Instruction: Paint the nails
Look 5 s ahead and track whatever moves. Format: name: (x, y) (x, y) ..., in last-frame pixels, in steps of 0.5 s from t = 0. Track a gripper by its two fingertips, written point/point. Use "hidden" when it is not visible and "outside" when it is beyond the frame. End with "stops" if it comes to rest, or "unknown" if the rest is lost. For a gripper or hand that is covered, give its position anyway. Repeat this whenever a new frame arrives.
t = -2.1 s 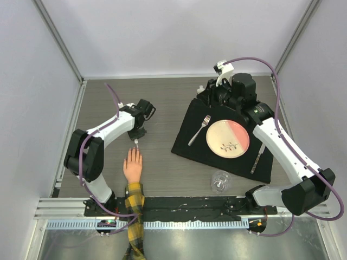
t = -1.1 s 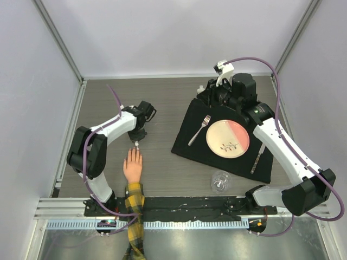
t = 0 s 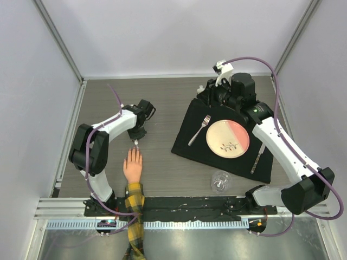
white nail polish brush cap: (136, 142) (137, 140) (136, 140) (136, 143) (136, 143) (137, 143) (137, 142) (143, 128) (160, 105) (172, 97) (177, 98)
nail polish bottle: (201, 90) (201, 90) (201, 90) (201, 90) (201, 90) (201, 90) (201, 90) (200, 93) (196, 104) (185, 112) (183, 110)
robot's left gripper: (133, 140)/(136, 139) (134, 138)/(136, 137) (133, 137)/(135, 136) (133, 141)/(135, 140) (133, 141)/(136, 140) (134, 141)/(137, 140) (134, 140)/(137, 139) (136, 126)/(138, 125) (162, 91)/(165, 91) (174, 87)/(175, 87) (178, 93)/(179, 93)
robot's right gripper: (199, 96)/(203, 94) (199, 95)/(203, 93) (199, 95)/(203, 93) (199, 95)/(203, 93) (199, 95)/(203, 93) (199, 95)/(203, 94) (199, 95)/(203, 93) (199, 97)/(202, 96) (191, 110)/(194, 107) (180, 119)/(182, 116) (181, 114)/(183, 111)

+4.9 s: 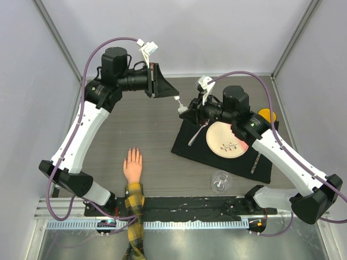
white nail polish brush cap: (177, 98) (177, 99) (176, 97) (177, 97) (178, 99) (179, 100) (179, 101) (180, 103) (182, 105) (186, 102) (183, 103)
robot's left gripper: (177, 92)/(179, 92) (177, 93)/(179, 93) (176, 91)/(178, 91) (178, 91)/(179, 92) (179, 94)/(180, 94) (180, 95)/(182, 96) (181, 96)/(182, 97) (182, 99)/(183, 99) (184, 101)/(185, 102) (189, 97)/(191, 99) (186, 98)/(187, 100)
robot's right gripper: (181, 115)/(183, 112) (181, 115)/(184, 111) (181, 115)/(184, 111) (181, 115)/(184, 111) (181, 115)/(184, 111) (181, 115)/(184, 111) (182, 116)/(184, 112) (181, 115)/(183, 111) (182, 114)/(184, 110) (185, 109)/(188, 106) (181, 110)/(183, 106)

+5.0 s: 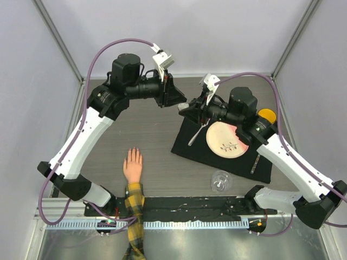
white nail polish brush cap: (183, 103) (182, 92) (184, 86) (187, 80) (187, 78) (187, 78) (184, 82) (181, 88) (184, 96) (186, 103) (190, 104)
nail polish bottle: (183, 107) (184, 100) (185, 94) (187, 88) (187, 87) (188, 87) (185, 92) (181, 100) (185, 106) (187, 110) (191, 111)
robot's left gripper: (186, 98)/(187, 100) (179, 92)/(189, 98) (162, 82)/(171, 85) (172, 73)/(183, 76) (177, 74)/(188, 77) (182, 75)/(192, 79) (190, 80)/(191, 81) (186, 91)/(186, 92) (187, 91)/(183, 103) (157, 91)/(165, 99) (182, 109)/(192, 115)
robot's right gripper: (181, 110)/(183, 106) (181, 104)/(183, 100) (182, 98)/(184, 94) (182, 92)/(185, 88) (183, 91)/(186, 88) (182, 92)/(185, 88) (182, 93)/(185, 89) (176, 104)/(177, 100) (180, 108)/(181, 103) (184, 115)/(186, 111) (187, 115)/(190, 112)

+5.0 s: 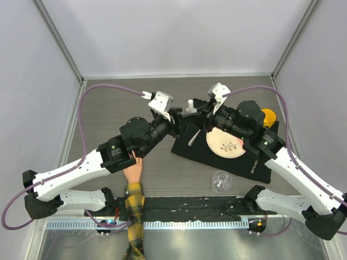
white nail polish brush cap: (190, 104) (194, 108) (193, 109) (191, 125) (188, 136) (186, 121) (183, 111) (183, 110) (184, 130) (182, 137) (182, 117)
nail polish bottle: (191, 111) (195, 115) (195, 116) (191, 134) (189, 143) (187, 128) (185, 117) (185, 118) (183, 141) (184, 144) (184, 124)
robot's left gripper: (183, 109)/(192, 114) (185, 105)/(196, 110) (191, 107)/(199, 111) (197, 123)/(198, 124) (188, 136)/(185, 143) (161, 110)/(164, 121) (179, 110)/(186, 115) (183, 107)/(189, 111) (191, 129)/(191, 132) (185, 132)/(181, 143) (155, 101)/(161, 111)
robot's right gripper: (187, 115)/(190, 111) (191, 119)/(194, 115) (190, 120)/(193, 116) (189, 134)/(190, 129) (183, 150)/(182, 145) (184, 131)/(185, 126) (181, 122)/(183, 118) (181, 123)/(183, 119) (180, 142)/(180, 136) (179, 151)/(178, 145) (181, 128)/(183, 123)

